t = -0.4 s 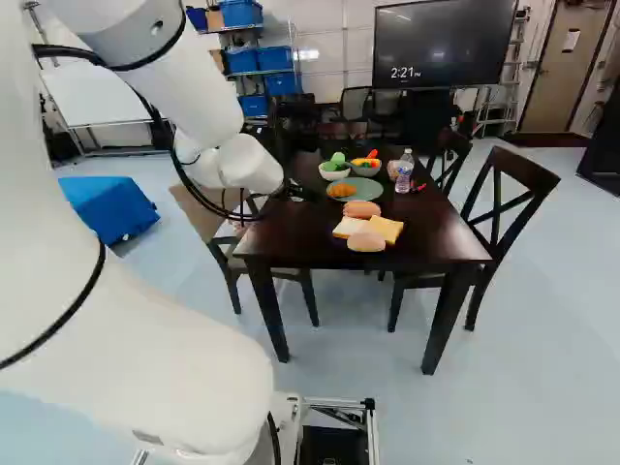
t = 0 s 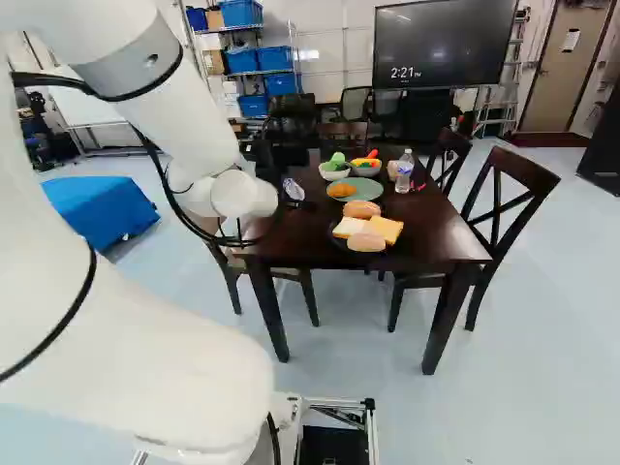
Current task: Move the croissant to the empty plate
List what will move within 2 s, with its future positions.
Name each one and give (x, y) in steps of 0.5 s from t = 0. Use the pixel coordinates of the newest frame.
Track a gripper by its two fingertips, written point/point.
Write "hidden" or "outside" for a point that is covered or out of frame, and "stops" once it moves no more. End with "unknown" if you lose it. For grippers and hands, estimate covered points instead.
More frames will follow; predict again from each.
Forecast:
black robot gripper: (316, 206)/(290, 196) (311, 214)/(279, 205) (308, 218)/(271, 214) (307, 221)/(268, 219) (307, 222)/(267, 220)

